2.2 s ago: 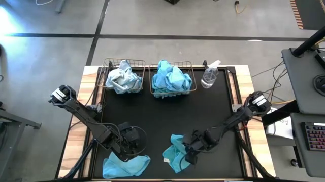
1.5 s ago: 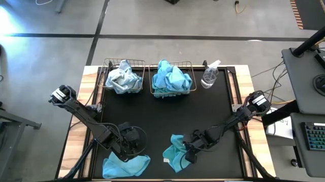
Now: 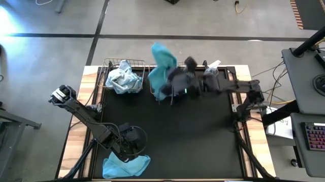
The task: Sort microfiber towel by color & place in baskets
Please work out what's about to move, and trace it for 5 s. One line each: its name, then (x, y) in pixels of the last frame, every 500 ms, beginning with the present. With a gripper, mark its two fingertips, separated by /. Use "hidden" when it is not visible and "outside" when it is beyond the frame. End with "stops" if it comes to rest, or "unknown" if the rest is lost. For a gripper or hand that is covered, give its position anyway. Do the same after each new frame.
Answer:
turquoise microfiber towel with white tag: (162, 71) (171, 58) (171, 63) (168, 72) stops
left gripper: (125, 162)/(137, 152) (126, 163)/(137, 153) (126, 163)/(137, 153) (127, 164)/(137, 154) (126, 164)/(136, 154) (125, 165)/(134, 154) (125, 167)/(133, 156) (125, 169)/(132, 158) (124, 168)/(130, 160) (125, 167)/(128, 163) (125, 167)/(128, 164)
right gripper: (165, 71)/(165, 73) (172, 49)/(171, 52) (173, 51)/(172, 57) (172, 60)/(171, 70) (167, 84)/(167, 95) (174, 128)/(175, 140) (178, 134)/(181, 145) (183, 140)/(186, 151) stops

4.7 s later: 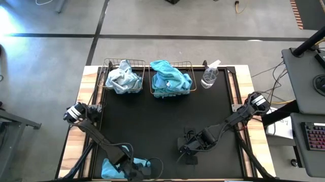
left gripper: (125, 166)/(127, 164) (125, 167)/(129, 164) (127, 169)/(128, 164) (128, 170)/(127, 164) (130, 171)/(125, 165) (131, 171)/(125, 165) (132, 170)/(125, 164) (132, 170)/(126, 164) (130, 168)/(126, 163) (129, 165)/(126, 163) (129, 165)/(126, 163)

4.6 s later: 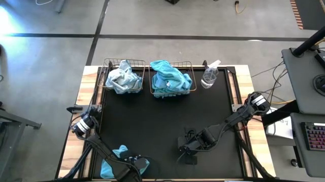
light blue microfiber towel: (122, 164) (122, 164) (121, 161) (129, 147) (137, 117) (129, 80) (129, 71) (160, 59) (162, 65) (164, 71) (166, 78)
left gripper: (129, 165)/(126, 163) (129, 164)/(126, 163) (129, 159)/(127, 157) (137, 140)/(135, 138) (142, 108)/(140, 106) (133, 69)/(131, 68) (134, 53)/(132, 51) (164, 41)/(163, 39) (167, 51)/(167, 48) (170, 61)/(170, 57) (174, 70)/(174, 66)

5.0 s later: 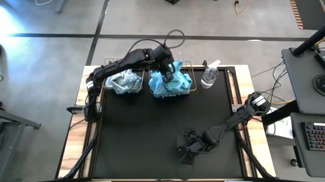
left gripper: (174, 70)/(174, 66) (167, 71)/(168, 64) (160, 72)/(162, 62) (148, 109)/(150, 99) (139, 146)/(142, 135) (135, 155)/(140, 144) (135, 152)/(138, 144) (130, 148)/(132, 144) (124, 148)/(128, 144) (123, 147)/(126, 144) (121, 147)/(125, 144)
right gripper: (182, 142)/(185, 152) (182, 141)/(185, 151) (182, 141)/(185, 151) (181, 141)/(185, 151) (181, 141)/(185, 151) (182, 143)/(185, 152) (185, 140)/(187, 146) (190, 138)/(191, 142) (195, 136)/(196, 140) (200, 132)/(201, 136) (204, 127)/(206, 131)

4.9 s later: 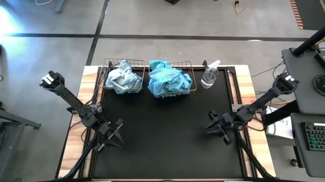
right gripper: (204, 129)/(205, 133) (207, 118)/(207, 122) (209, 106)/(209, 110) (212, 95)/(211, 99) (213, 83)/(211, 86) (217, 75)/(214, 78) (220, 71)/(217, 74) stops

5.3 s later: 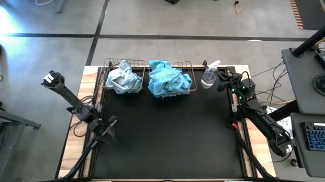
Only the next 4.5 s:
left gripper: (112, 145)/(116, 142) (114, 136)/(117, 133) (117, 128)/(119, 124) (120, 125)/(121, 120) (126, 112)/(126, 107) (126, 94)/(124, 90) (119, 80)/(116, 77) (118, 76)/(115, 73) stops

